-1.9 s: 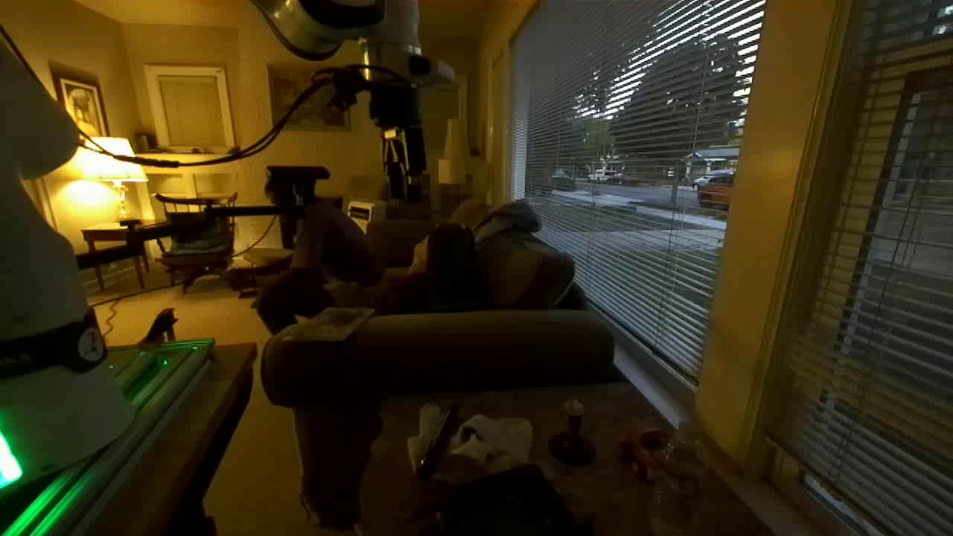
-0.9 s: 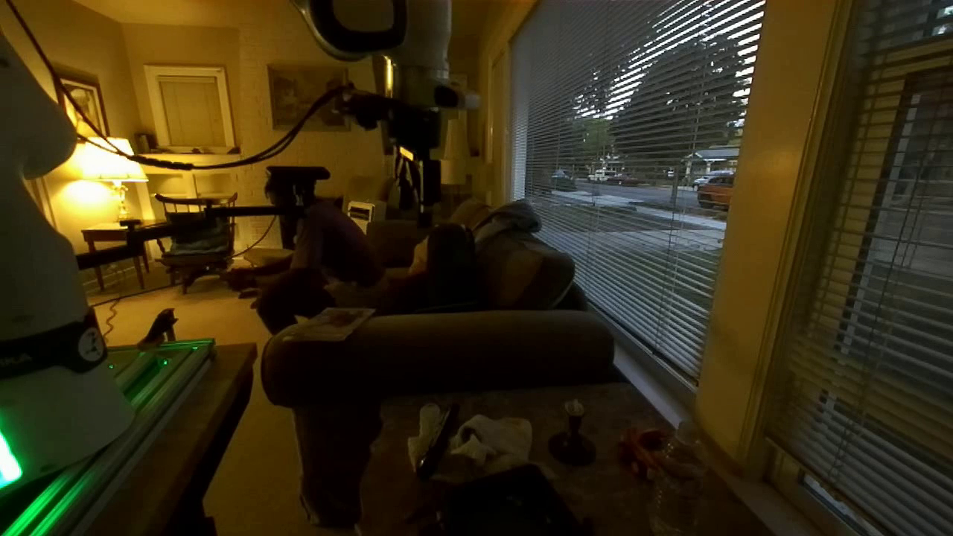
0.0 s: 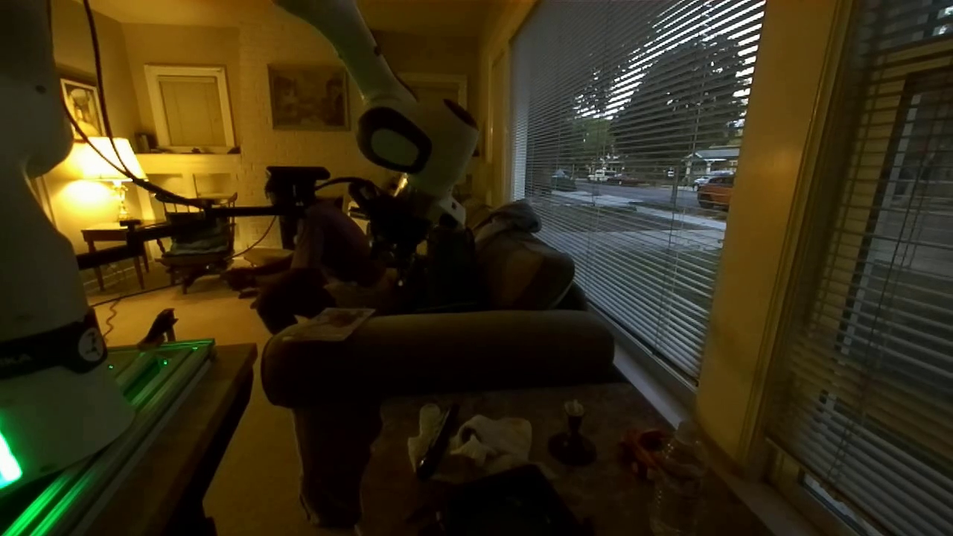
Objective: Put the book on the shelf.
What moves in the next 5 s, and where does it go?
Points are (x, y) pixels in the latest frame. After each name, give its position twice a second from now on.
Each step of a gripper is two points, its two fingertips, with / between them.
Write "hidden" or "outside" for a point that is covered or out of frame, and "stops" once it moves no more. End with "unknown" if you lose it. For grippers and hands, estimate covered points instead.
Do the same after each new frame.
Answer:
gripper: (395, 290)/(373, 261) (385, 310)/(364, 283) (379, 323)/(355, 298) (375, 324)/(350, 300) (382, 325)/(358, 301) (380, 330)/(356, 305) (369, 337)/(347, 311) (361, 341)/(342, 313) (346, 343)/(331, 312) (340, 343)/(329, 320) (340, 335)/(338, 329)

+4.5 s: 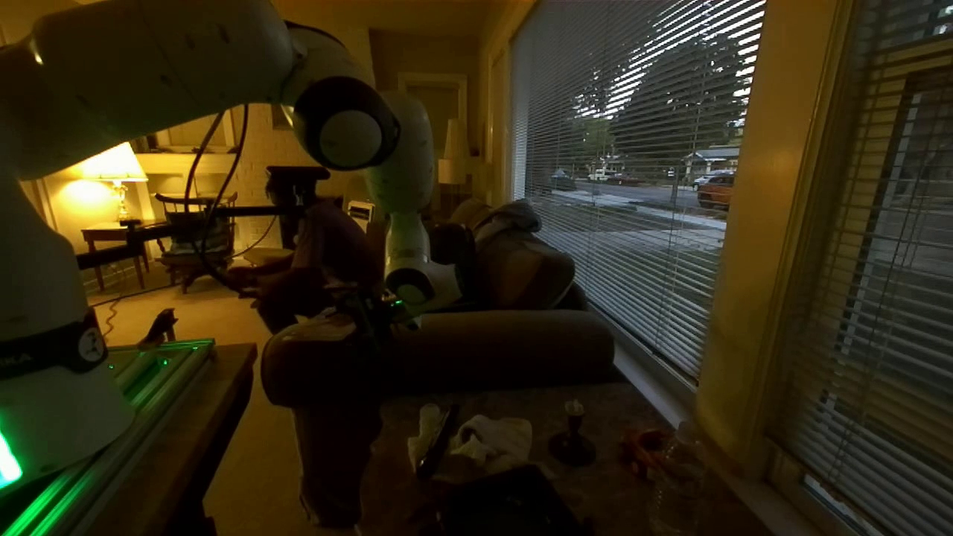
thin illustrated book: (329, 323) (323, 322) (318, 320) (313, 318) (319, 311) (336, 318) (352, 326) (373, 340) (415, 356) (444, 377) (456, 390)
gripper: (340, 343)/(329, 319) (340, 336)/(337, 328) (337, 331)/(337, 330) (324, 310)/(324, 308) (338, 298)/(337, 297) (356, 301)/(355, 300) (367, 321)/(366, 319) (369, 331)/(369, 329) (375, 356)/(375, 354) (386, 378)/(386, 376) (393, 394)/(393, 392)

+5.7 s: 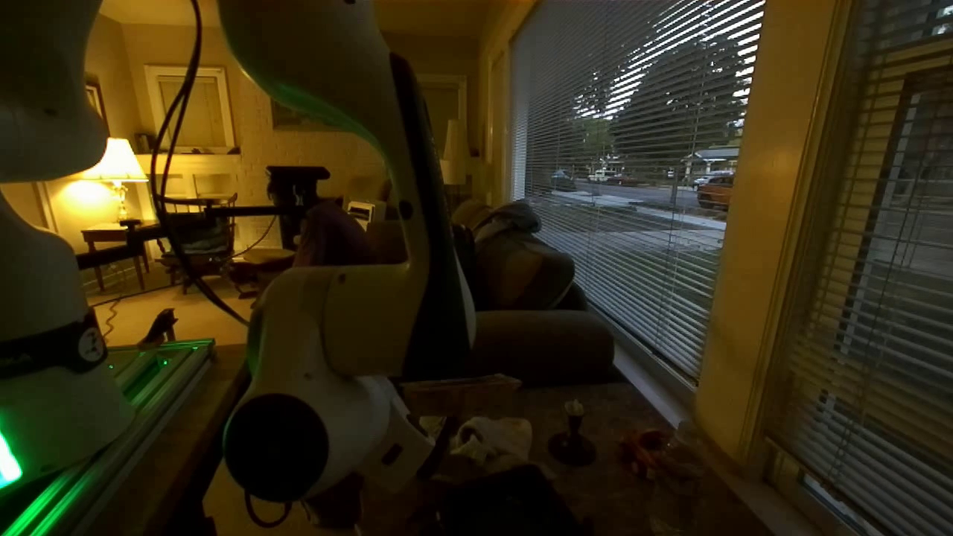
thin illustrated book: (459, 395) hidden hidden hidden (451, 424) (475, 439) (496, 427) (512, 422) (516, 439) (518, 462) (521, 486)
gripper: (394, 395)/(394, 392) (406, 396)/(406, 394) (420, 425)/(420, 422) (442, 445)/(443, 442) (437, 441)/(438, 438) (455, 467)/(455, 464) (460, 449)/(461, 446) (470, 436)/(470, 434) (476, 449)/(477, 447) (482, 477)/(483, 474) (488, 507)/(489, 504)

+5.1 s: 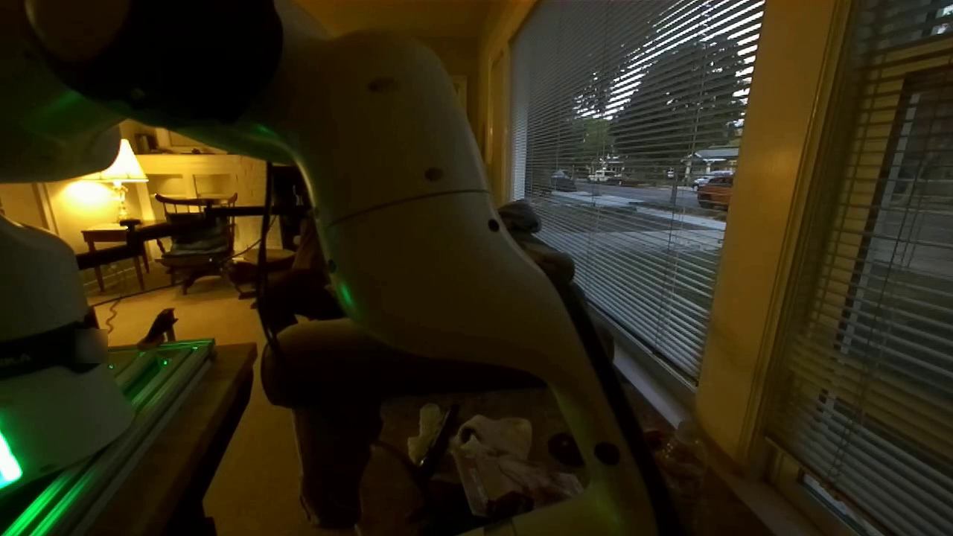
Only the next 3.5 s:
thin illustrated book: (521, 490) (516, 497) (511, 506) stops
gripper: (488, 511)/(489, 509) (477, 530)/(479, 528) outside outside outside outside (453, 503)/(445, 435) (456, 408)/(433, 366)

